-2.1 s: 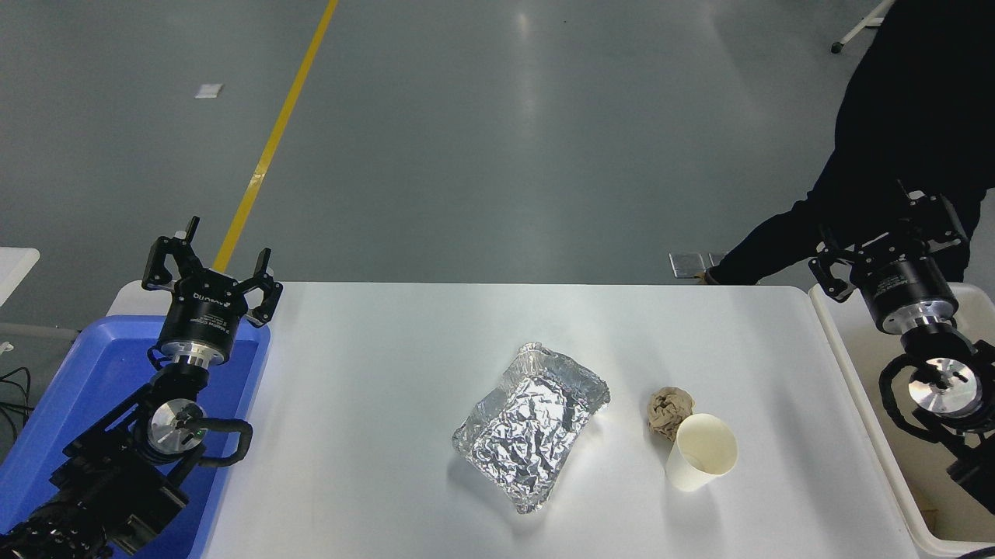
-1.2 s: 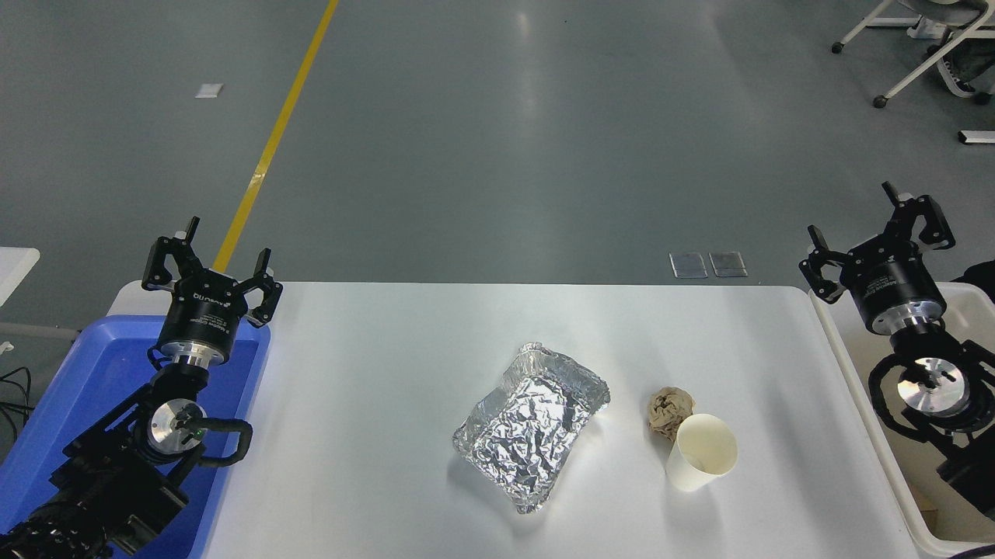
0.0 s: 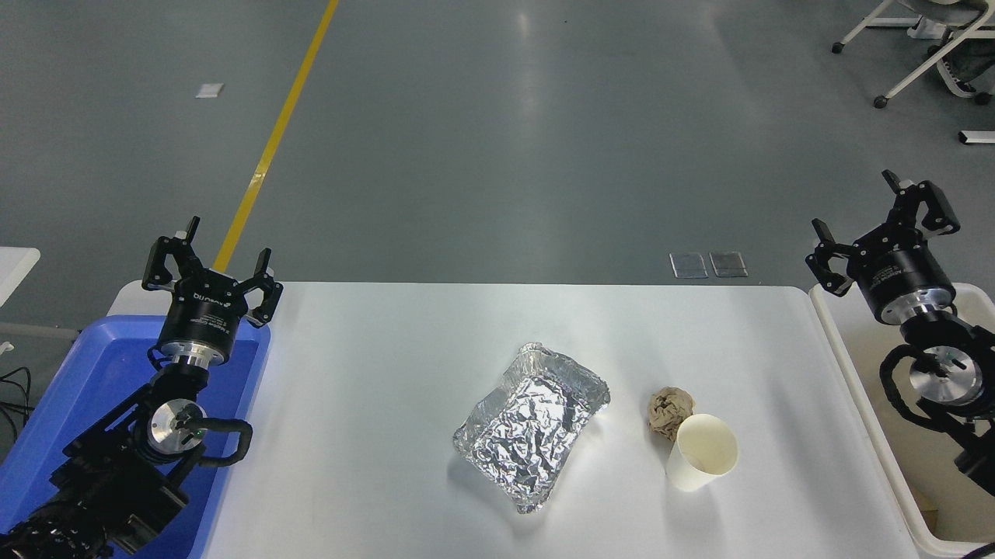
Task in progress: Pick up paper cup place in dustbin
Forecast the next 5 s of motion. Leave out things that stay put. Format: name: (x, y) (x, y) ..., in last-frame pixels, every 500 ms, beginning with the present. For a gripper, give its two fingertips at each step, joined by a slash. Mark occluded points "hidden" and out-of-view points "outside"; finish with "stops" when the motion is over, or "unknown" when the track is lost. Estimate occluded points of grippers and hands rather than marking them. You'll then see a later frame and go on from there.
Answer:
robot's right gripper: (879, 175)/(815, 220) (876, 170)/(814, 217) (861, 147)/(821, 207) (809, 204)/(835, 260) (813, 227)/(870, 270) (733, 227)/(802, 261) (678, 299)/(757, 310) (696, 358)/(775, 364) (721, 420)/(797, 426) (719, 451)/(789, 459) (735, 463)/(744, 464)

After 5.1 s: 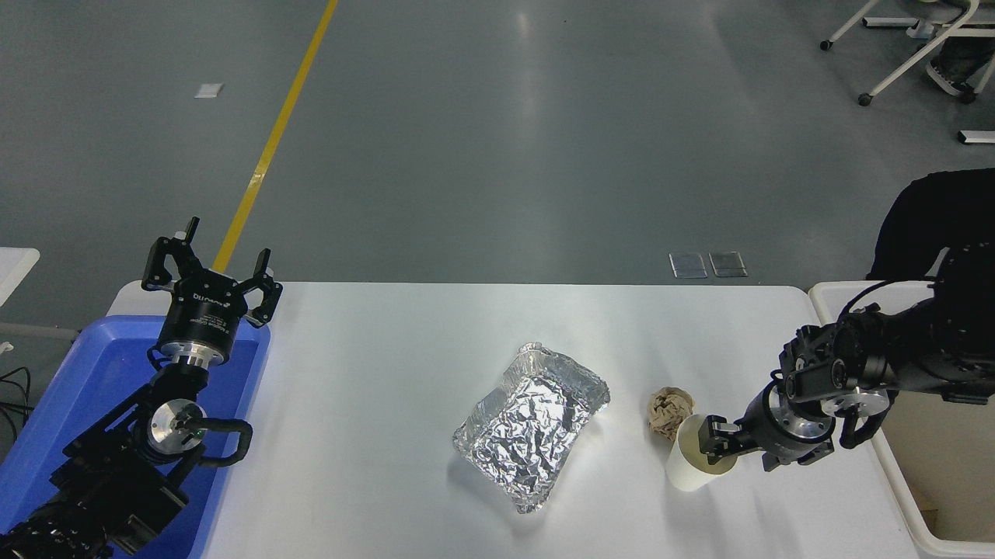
white paper cup: (701, 452) (735, 430) (759, 332) (769, 240) (810, 174) (917, 159) hidden (990, 384) (968, 401) hidden hidden
robot's right gripper: (743, 462)/(743, 462) (757, 433)/(757, 433) (800, 335)/(800, 335) (798, 242)/(798, 242) (825, 190)/(825, 190) (942, 157)/(942, 157) outside outside (981, 426)/(981, 426) (958, 407)/(976, 471) (956, 357)/(972, 419)

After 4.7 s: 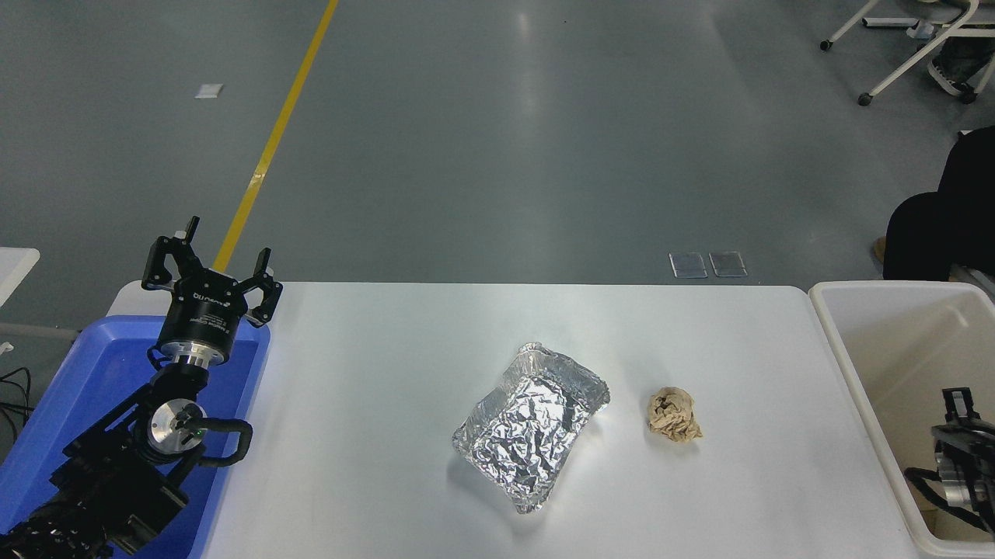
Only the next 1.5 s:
robot's right gripper: (958, 403)/(976, 467) (937, 290)/(961, 350) (809, 176)/(853, 223) (744, 202)/(809, 239)

